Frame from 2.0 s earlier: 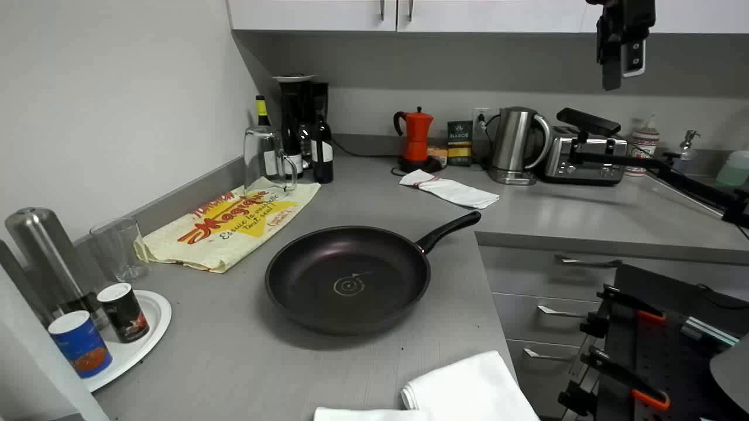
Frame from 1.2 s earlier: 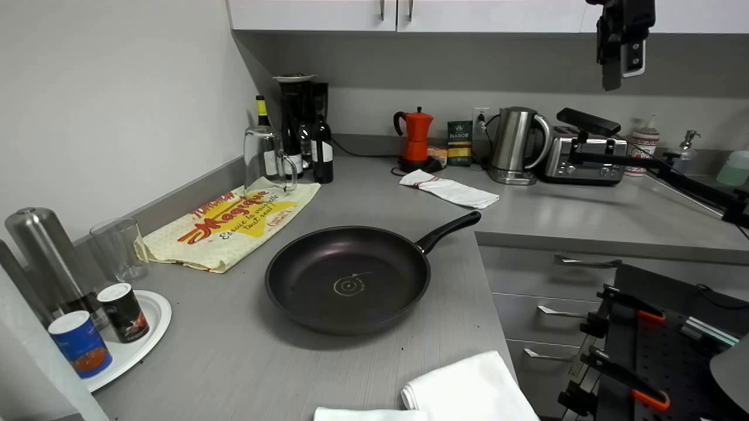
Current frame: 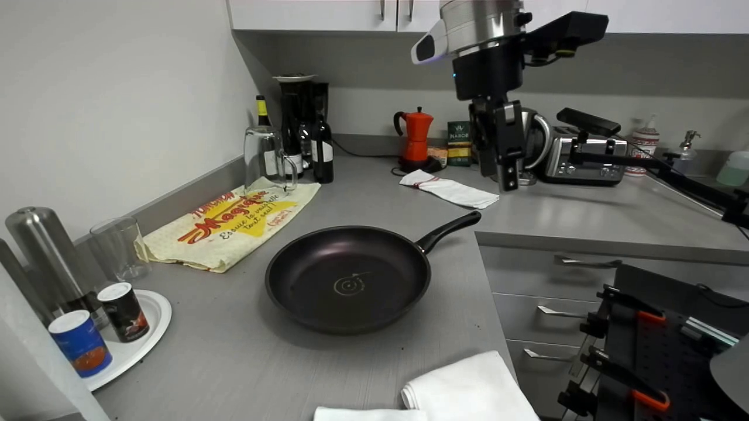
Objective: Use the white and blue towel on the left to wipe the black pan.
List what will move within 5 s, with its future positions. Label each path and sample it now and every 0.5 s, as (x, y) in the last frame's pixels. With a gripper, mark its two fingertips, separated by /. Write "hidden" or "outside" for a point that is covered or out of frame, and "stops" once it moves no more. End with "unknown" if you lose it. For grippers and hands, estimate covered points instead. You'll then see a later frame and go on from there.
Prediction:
white towel with blue stripes: (371, 416) (371, 416) (371, 416) (371, 416) (371, 416) (371, 416) (371, 416) hidden (318, 414) (260, 367) (287, 275)
gripper: (487, 175)/(506, 193) (431, 214)/(457, 242) (388, 274)/(423, 308) (355, 358)/(399, 408) (327, 410)/outside outside outside outside outside (288, 347)/(290, 352) (316, 254)/(316, 257)

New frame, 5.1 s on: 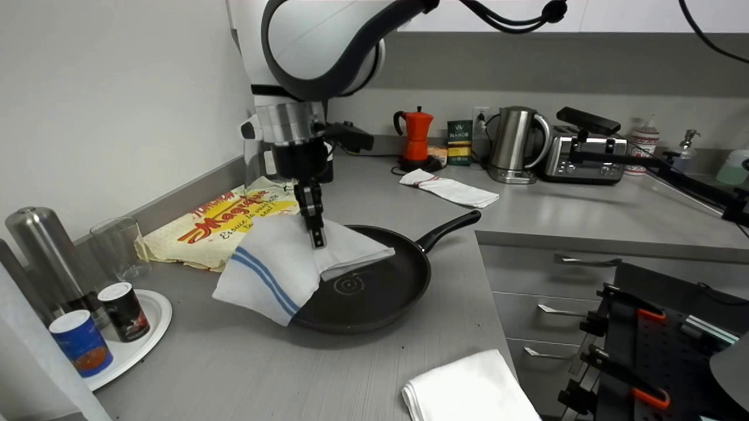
white towel with blue stripes: (291, 262) (312, 222) (341, 198) (344, 223) (347, 237) (349, 242) (345, 247) (334, 260) (321, 277) (308, 294) (287, 323)
gripper: (320, 244)/(320, 247) (348, 191)/(348, 193) (363, 179)/(363, 182) (362, 215)/(361, 218) (365, 230)/(364, 233) (368, 239)/(367, 242) (366, 247)/(365, 250) (347, 266)/(346, 269) (327, 297)/(326, 301) (317, 314)/(316, 318) (294, 298)/(294, 302)

